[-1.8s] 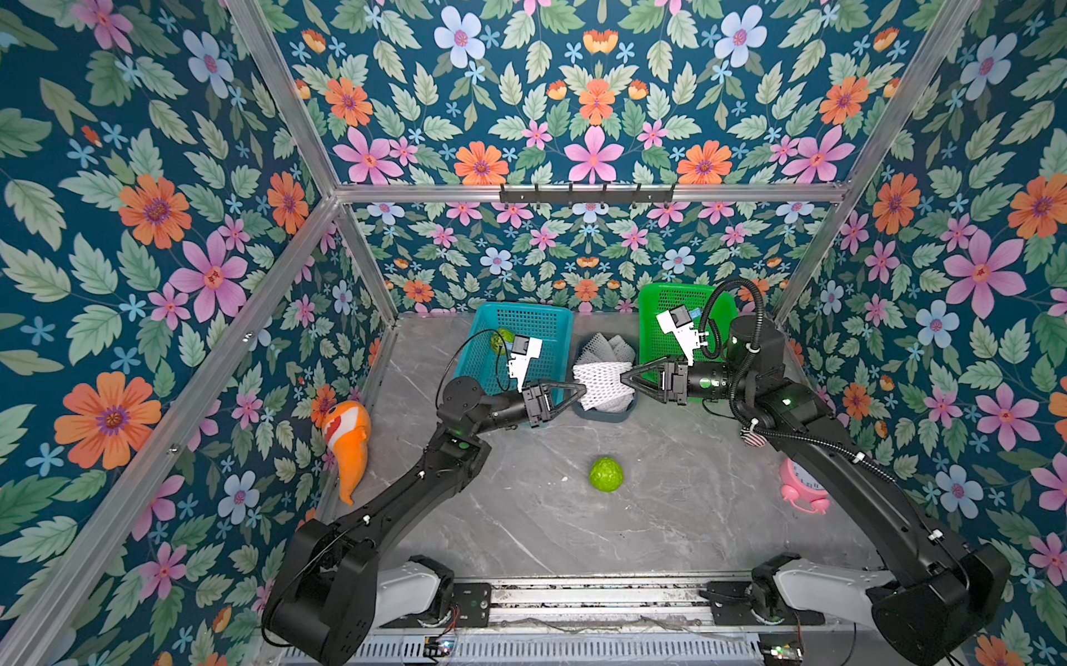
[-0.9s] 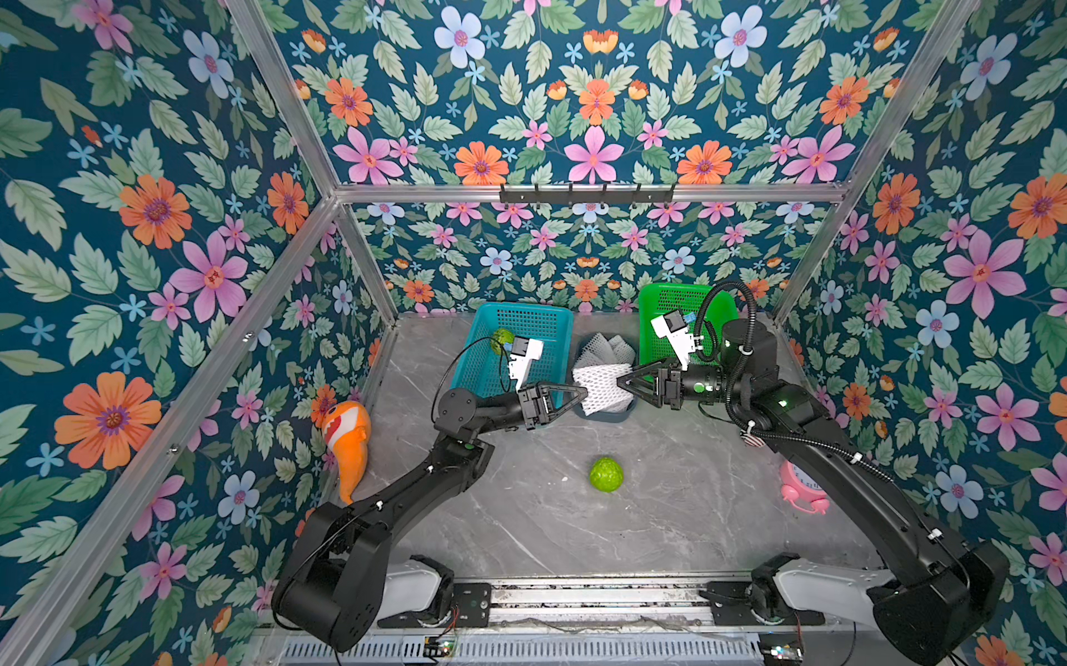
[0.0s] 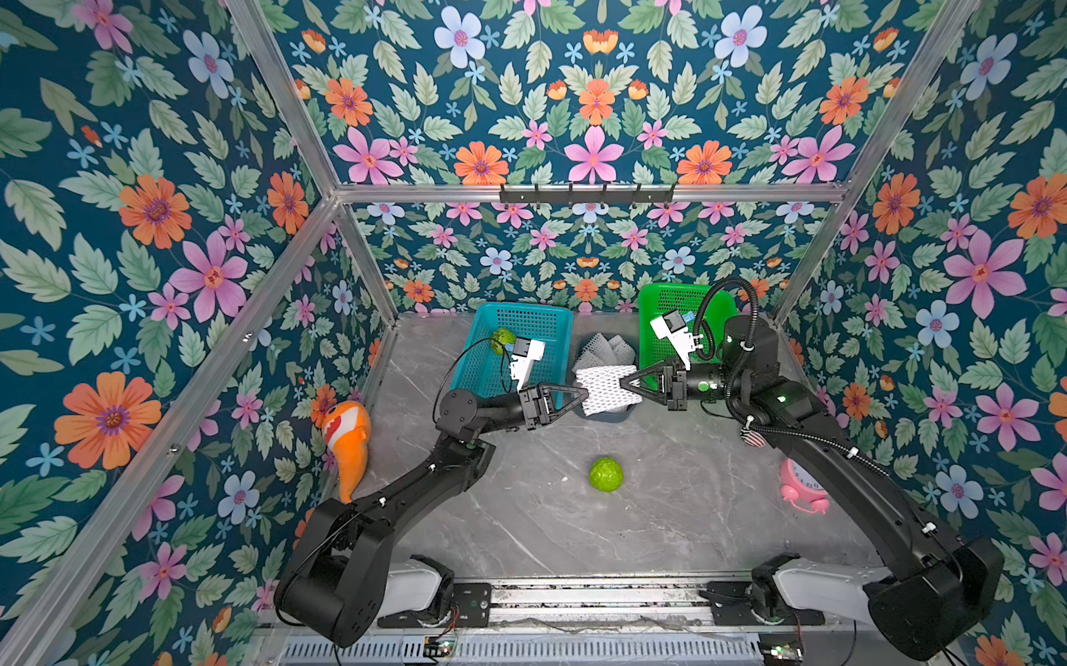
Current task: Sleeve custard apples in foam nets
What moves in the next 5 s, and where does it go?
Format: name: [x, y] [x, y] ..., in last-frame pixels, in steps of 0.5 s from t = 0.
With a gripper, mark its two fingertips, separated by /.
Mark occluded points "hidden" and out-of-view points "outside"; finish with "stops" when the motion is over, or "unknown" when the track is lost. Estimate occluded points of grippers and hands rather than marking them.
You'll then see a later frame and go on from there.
white foam net: [607, 388] [605, 361] [572, 360] [577, 359] [579, 356] stops
left gripper: [589, 391]/[589, 396] [558, 375]/[558, 380] [562, 358]/[563, 363] [569, 348]/[571, 355] [572, 343]/[574, 352] [568, 348]/[571, 356] [569, 349]/[572, 357] [574, 347]/[576, 354] [578, 345]/[579, 352] [576, 350]/[577, 355] [574, 357]/[576, 362]
right gripper: [619, 380]/[619, 385] [619, 351]/[619, 356] [587, 348]/[587, 353] [585, 343]/[585, 350] [582, 339]/[582, 347] [580, 337]/[580, 344] [581, 335]/[581, 342] [584, 333]/[585, 340] [588, 330]/[589, 338] [587, 338]/[588, 343] [591, 340]/[591, 345]

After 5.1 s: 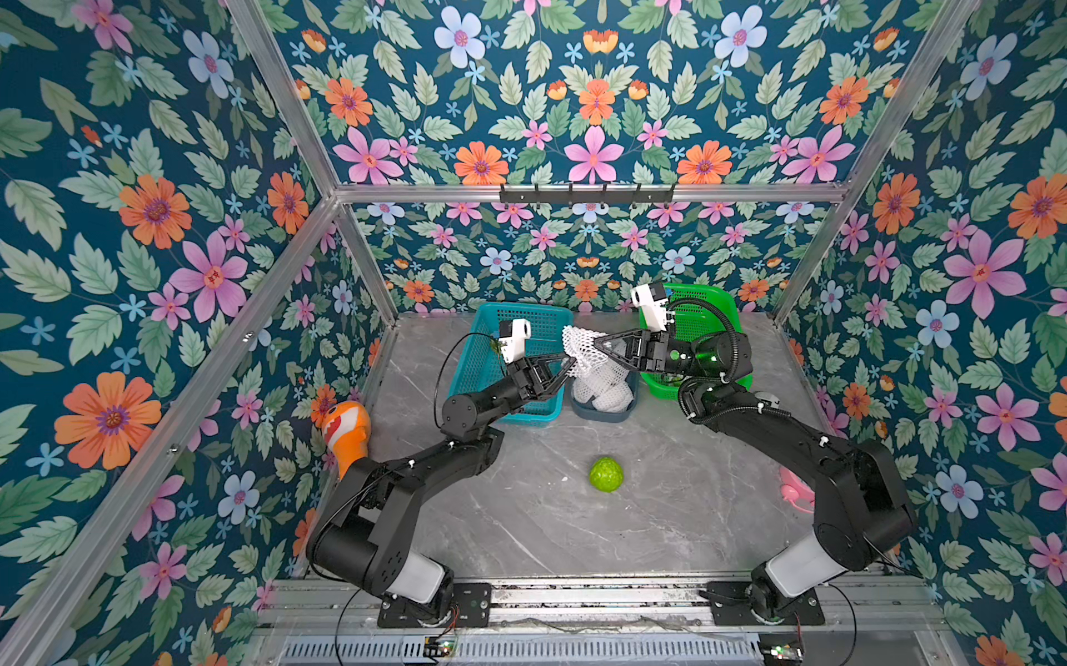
white foam net: [584, 351] [592, 356] [592, 355] [594, 358] [598, 370] [604, 397] [606, 421] [607, 440] [609, 456] [607, 462] [606, 468]
left gripper: [574, 358]/[575, 363] [574, 355]/[576, 364] [577, 357]/[580, 367] [580, 357]/[582, 364] [583, 373]/[584, 378] [587, 399]/[587, 404] [589, 423]/[589, 428] [589, 441]/[589, 446] [589, 461]/[589, 466] stops
right gripper: [592, 340]/[592, 345] [592, 339]/[592, 344] [592, 338]/[592, 343] [595, 343]/[596, 350] [608, 364]/[615, 375] [616, 393]/[619, 402] [619, 416]/[620, 422] [620, 435]/[620, 440] [620, 451]/[620, 456] [620, 457]/[620, 462] [620, 464]/[620, 469]

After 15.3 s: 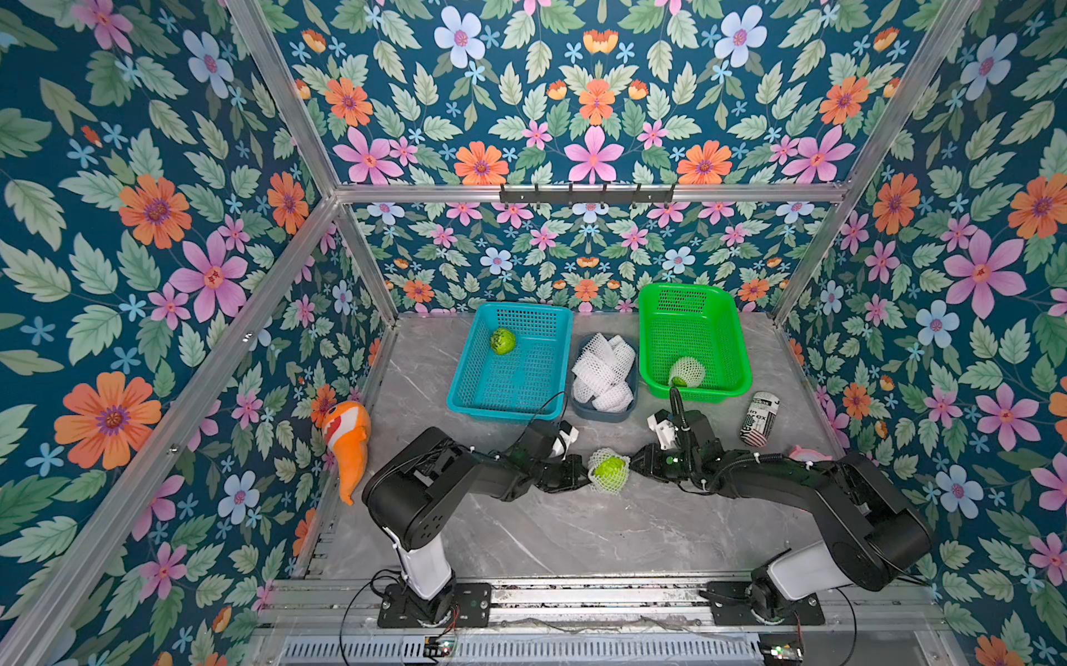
right gripper: [627, 458]/[629, 468] [630, 454]/[632, 461] [630, 446]/[634, 454] [611, 456]/[619, 474] [601, 456]/[608, 485] [599, 456]/[607, 486] [594, 458]/[603, 486] stops

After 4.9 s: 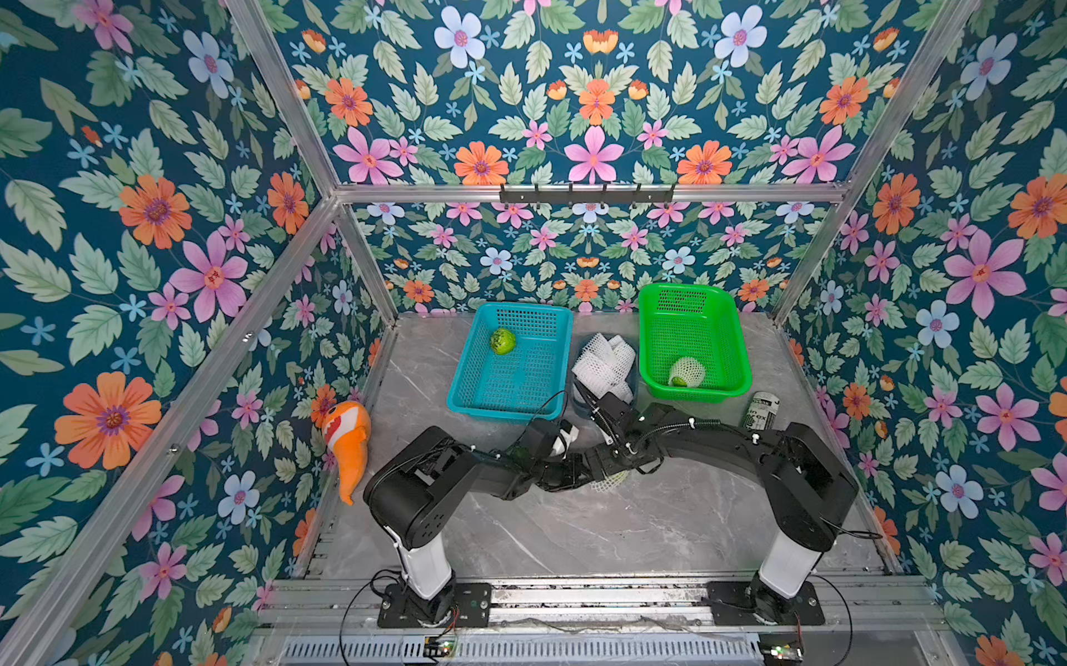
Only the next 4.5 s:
white foam net: [610, 466] [610, 466] [613, 450] [616, 432] [618, 409] [615, 412] [626, 401] [648, 377] [682, 348] [689, 336]
green custard apple: [610, 466] [610, 465] [614, 449] [618, 431] [619, 410] [613, 410] [625, 398] [648, 377] [682, 348] [689, 336]
left gripper: [595, 475]/[595, 480] [595, 473]/[595, 478] [586, 455]/[586, 461] [578, 440]/[577, 446] [573, 435]/[572, 440] [572, 437]/[571, 442] [572, 432]/[572, 437] [574, 422]/[574, 427] [577, 405]/[577, 410] [572, 405]/[572, 410]
right gripper: [592, 453]/[600, 480] [594, 451]/[602, 480] [603, 436]/[604, 457] [612, 418]/[607, 433] [620, 393]/[614, 409] [619, 395]/[615, 412] [629, 384]/[623, 400] [647, 362]/[639, 378] [677, 333]/[670, 350] [680, 320]/[675, 338]

